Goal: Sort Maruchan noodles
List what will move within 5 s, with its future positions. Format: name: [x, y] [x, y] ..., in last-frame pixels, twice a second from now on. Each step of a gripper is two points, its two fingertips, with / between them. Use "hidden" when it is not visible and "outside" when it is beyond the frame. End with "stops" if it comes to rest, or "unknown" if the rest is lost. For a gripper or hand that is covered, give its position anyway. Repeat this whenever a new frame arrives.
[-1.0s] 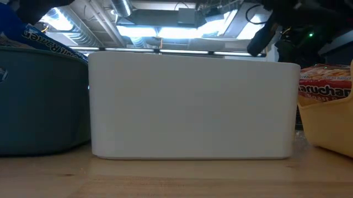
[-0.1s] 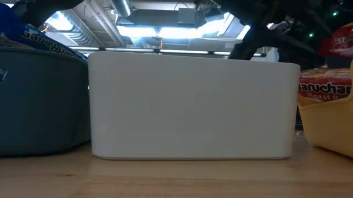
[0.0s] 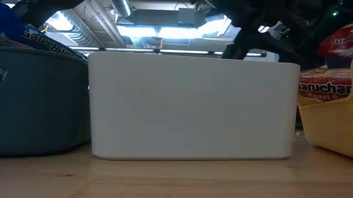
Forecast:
left gripper: [308, 63]/[315, 40] [261, 3]/[247, 1] outside outside outside [91, 36]/[89, 26] [96, 50]/[95, 45] [97, 50]/[96, 48] stops
right gripper: [272, 75]/[286, 82] [260, 60]/[270, 69] [256, 39]/[262, 52] [253, 15]/[253, 31] [263, 21]/[262, 41] [272, 28]/[271, 50] [270, 47]/[271, 50] [270, 52]/[270, 54] stops

